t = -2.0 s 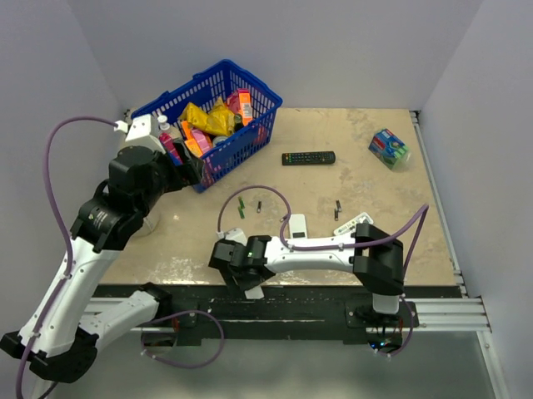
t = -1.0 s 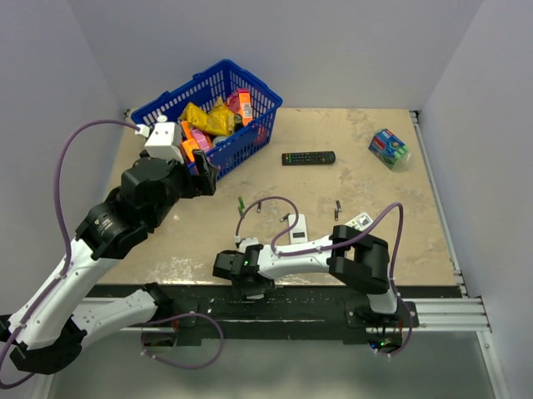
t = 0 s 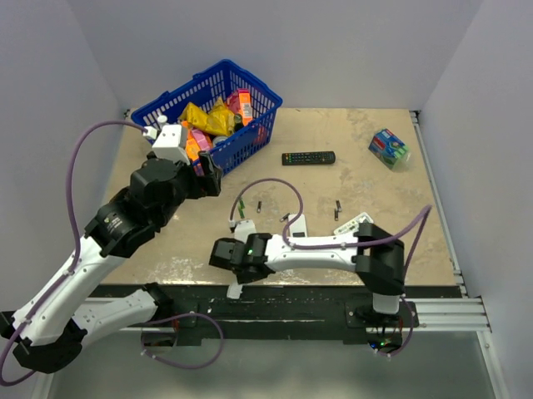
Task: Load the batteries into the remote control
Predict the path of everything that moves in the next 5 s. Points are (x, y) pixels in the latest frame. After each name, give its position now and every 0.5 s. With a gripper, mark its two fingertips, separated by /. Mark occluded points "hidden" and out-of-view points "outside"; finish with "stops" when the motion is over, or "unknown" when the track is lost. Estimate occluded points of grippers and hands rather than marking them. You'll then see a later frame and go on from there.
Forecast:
white battery cover: (235, 290) (232, 291) (232, 291) (232, 291) hidden hidden (262, 246) (262, 246) (262, 245) hidden (274, 180)
robot's left gripper: (190, 169)/(221, 169) (190, 174)/(220, 174) (186, 174)/(216, 172) (186, 176)/(216, 176) (188, 177)/(219, 178) (186, 176)/(217, 177) (190, 178)/(220, 177) (194, 179)/(223, 177) (196, 177)/(226, 175) (211, 179)/(237, 178) (245, 165)/(253, 177)
robot's right gripper: (247, 275)/(256, 272) (237, 264)/(252, 257) (227, 283)/(245, 275) (223, 292)/(241, 286) (229, 289)/(240, 285) (249, 237)/(261, 235) (255, 247)/(272, 234) (253, 244)/(261, 240) (257, 247)/(258, 247) (266, 216)/(266, 216) (271, 186)/(271, 186)

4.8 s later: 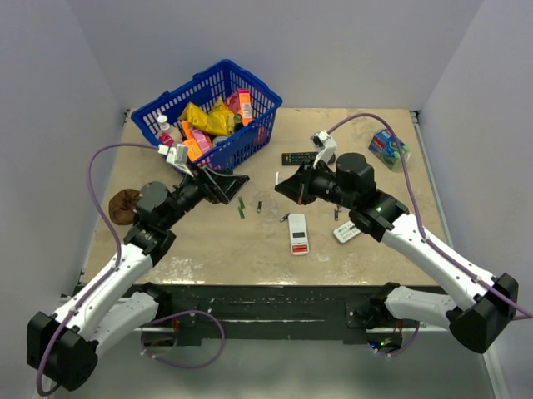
white battery cover: (277, 179) (268, 184) (259, 189) (262, 187) (262, 186) (257, 204) (250, 226) (249, 240) (261, 240) (265, 243) (266, 244)
robot's left gripper: (232, 170)/(247, 176) (253, 171)/(251, 193) (264, 178)/(257, 195) (267, 180)/(261, 187) (263, 183)/(253, 197) (222, 153)/(238, 167) (207, 169)/(227, 177) (205, 173)/(225, 181) (205, 173)/(225, 181) (207, 180)/(227, 185) (198, 183)/(219, 185)
robot's right gripper: (276, 187)/(276, 187) (269, 191)/(269, 191) (264, 200)/(264, 200) (266, 200)/(266, 200) (264, 194)/(264, 194) (265, 215)/(265, 215) (249, 233)/(249, 233) (249, 246)/(249, 246) (263, 246)/(264, 246) (254, 232)/(262, 229) (262, 247)/(269, 243)

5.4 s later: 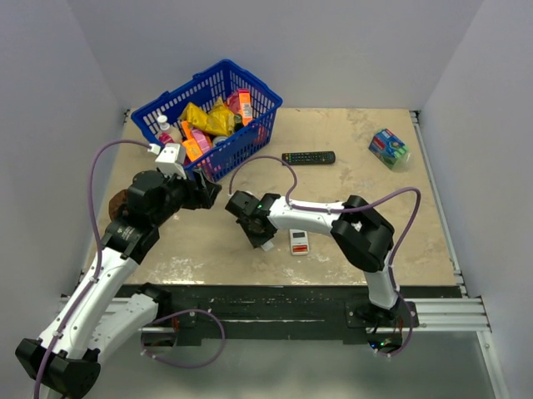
white battery cover: (266, 244) (266, 244) (262, 192) (257, 192) (254, 192) (254, 190) (254, 188) (254, 187) (254, 191) (277, 195) (307, 223)
robot's left gripper: (198, 183)/(220, 185) (206, 181)/(227, 188) (224, 167)/(242, 196) (248, 175)/(258, 214) (252, 172)/(261, 207) (256, 180)/(261, 205) (255, 172)/(261, 196) (255, 175)/(260, 196) (255, 178)/(259, 200) (248, 171)/(259, 203) (231, 166)/(254, 191)
robot's right gripper: (258, 244)/(262, 242) (259, 240)/(259, 240) (262, 191)/(262, 191) (256, 194)/(256, 194) (255, 194)/(255, 194) (255, 195)/(255, 195) (257, 183)/(262, 175) (249, 187)/(261, 181) (250, 188)/(255, 186) (270, 190)/(271, 190) (313, 227)/(314, 227)

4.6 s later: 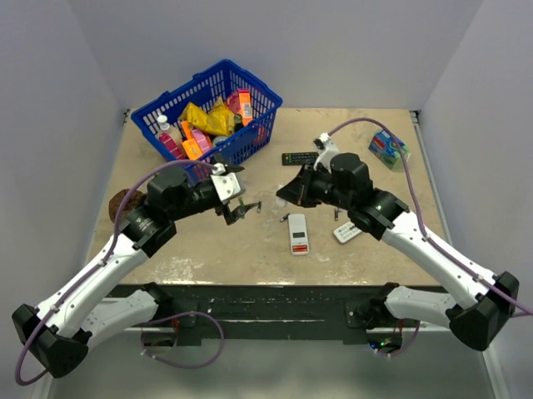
white battery cover: (281, 196) (311, 227) (317, 236) (319, 242) stops
white remote with orange batteries: (298, 234) (298, 234) (298, 234) (298, 234) (298, 234) (298, 234) (298, 234) (294, 229) (282, 218) (277, 215) (265, 212)
robot's left gripper: (244, 169)/(258, 202) (231, 167)/(253, 191) (227, 171)/(250, 193) (226, 173)/(249, 194) (225, 174)/(249, 194) (229, 188)/(254, 196) (226, 199)/(251, 202) (232, 204)/(256, 204) (259, 204)/(276, 201) (273, 207)/(282, 204) (269, 204)/(271, 203)
robot's right gripper: (279, 192)/(279, 192) (316, 229)/(316, 229) (317, 231)/(317, 232) (318, 236)/(322, 240) (318, 236)/(335, 250) (288, 222)/(316, 225) (287, 235)/(310, 234) (291, 238)/(307, 236) (273, 223)/(288, 215) (269, 221)/(283, 212) (270, 221)/(290, 210)

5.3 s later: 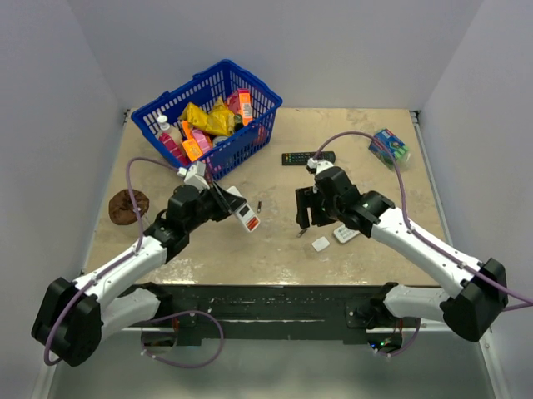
white battery cover: (321, 244) (321, 244) (321, 245) (321, 246) (318, 247) (317, 248) (315, 250) (310, 255) stops
robot's right gripper: (297, 220)/(318, 215) (304, 244)/(324, 239) (307, 250)/(331, 244) (308, 251)/(331, 243) (307, 252)/(325, 247) (306, 253)/(328, 246) (309, 254)/(322, 249) (300, 265)/(314, 258) (296, 268)/(314, 257) (295, 262)/(321, 251) (296, 252)/(322, 243)

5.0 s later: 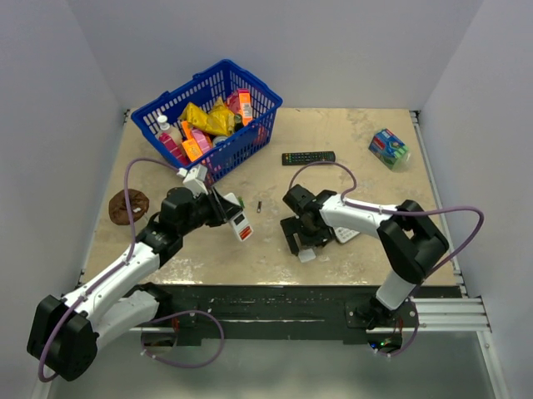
white remote with orange batteries: (237, 217) (237, 218) (237, 218) (237, 218) (238, 217) (239, 215) (240, 213) (242, 212) (245, 207) (247, 202) (247, 200)
robot's left gripper: (237, 208)/(240, 208) (237, 209)/(240, 208) (237, 209)/(240, 209) (238, 209)/(241, 209) (239, 209)/(242, 208) (239, 206)/(242, 205) (239, 205)/(242, 204) (242, 203)/(244, 203) (247, 197)/(249, 196) (247, 191)/(249, 190) (247, 189)/(249, 188)
robot's right gripper: (297, 253)/(322, 244) (292, 244)/(315, 234) (293, 257)/(317, 248) (296, 260)/(317, 255) (298, 261)/(316, 257) (298, 262)/(315, 258) (300, 260)/(314, 257) (287, 250)/(301, 246) (261, 221)/(274, 213) stops

